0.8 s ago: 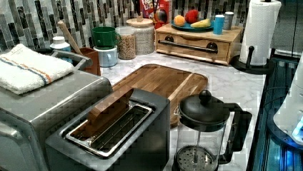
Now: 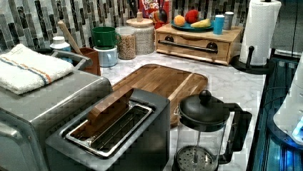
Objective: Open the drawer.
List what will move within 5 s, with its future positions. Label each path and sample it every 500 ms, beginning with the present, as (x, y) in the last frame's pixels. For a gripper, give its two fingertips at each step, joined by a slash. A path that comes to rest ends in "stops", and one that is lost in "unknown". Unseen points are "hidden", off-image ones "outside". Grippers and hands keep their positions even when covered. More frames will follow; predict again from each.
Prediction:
robot gripper: (134, 14)/(160, 12) (141, 20)/(162, 17) (148, 27)/(163, 21) (154, 33)/(165, 26) (158, 34)/(167, 26) (161, 33)/(168, 25) (163, 37)/(171, 28) (170, 44)/(178, 36) (176, 48)/(183, 40) (175, 51)/(182, 42) (171, 52)/(178, 44)

